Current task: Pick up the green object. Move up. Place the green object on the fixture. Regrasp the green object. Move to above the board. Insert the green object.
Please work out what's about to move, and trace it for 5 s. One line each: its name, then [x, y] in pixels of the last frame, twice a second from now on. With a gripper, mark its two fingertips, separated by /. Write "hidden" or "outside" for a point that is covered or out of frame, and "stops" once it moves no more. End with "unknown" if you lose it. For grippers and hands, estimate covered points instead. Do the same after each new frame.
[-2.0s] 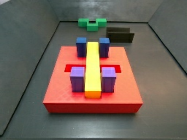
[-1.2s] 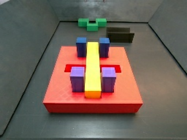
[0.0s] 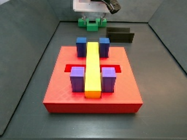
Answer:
gripper: [100, 24]/[86, 24] [99, 27]/[84, 27] [99, 27]/[85, 27] [99, 29]/[85, 28] [95, 28]/[88, 28] [96, 28]/[89, 28] [96, 29]/[90, 28] [96, 21]/[89, 20] [97, 16]/[90, 16] [102, 4]/[94, 5] outside

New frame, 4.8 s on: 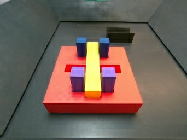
green arch-shaped block: hidden hidden [121, 18] [122, 21] [124, 26] [122, 29] stops
gripper: outside outside/[107, 0] [122, 9]/[113, 10] [129, 20]/[120, 21] [130, 26]/[121, 26] [128, 29]/[120, 29] [133, 29]/[114, 30] [137, 15]/[116, 16] [141, 6]/[119, 6] [145, 7]/[122, 6] [148, 7]/[124, 6]

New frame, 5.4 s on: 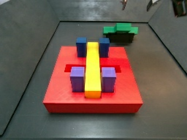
gripper: [147, 8]/[124, 7] [142, 11]/[121, 10] [137, 16]/[116, 16] [134, 19]/[114, 18] [133, 23]/[114, 22] [132, 27]/[113, 26] [132, 30]/[113, 29] [132, 29]/[114, 29] [128, 29]/[120, 29] stops

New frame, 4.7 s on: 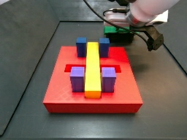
green arch-shaped block: [122, 29] [121, 27] hidden hidden hidden hidden hidden hidden [95, 1] [96, 13] [97, 28]
gripper: [128, 29]/[120, 29] [127, 29]/[119, 29] [133, 1]/[124, 0] outside outside outside outside outside outside [97, 6]/[80, 6] [101, 25]/[85, 25]

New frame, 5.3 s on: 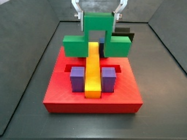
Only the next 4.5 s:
green arch-shaped block: [97, 37] [96, 41] [95, 46] [94, 50] [93, 53] [93, 55] [93, 56] [95, 60] [94, 64] [93, 66]
gripper: [105, 29]/[89, 29] [104, 36]/[89, 36] [102, 40]/[88, 40] [100, 41]/[85, 41] [101, 47]/[87, 46] [100, 49]/[86, 48] [101, 51]/[87, 50] [102, 54]/[88, 53] [101, 61]/[88, 60] [100, 63]/[87, 62]

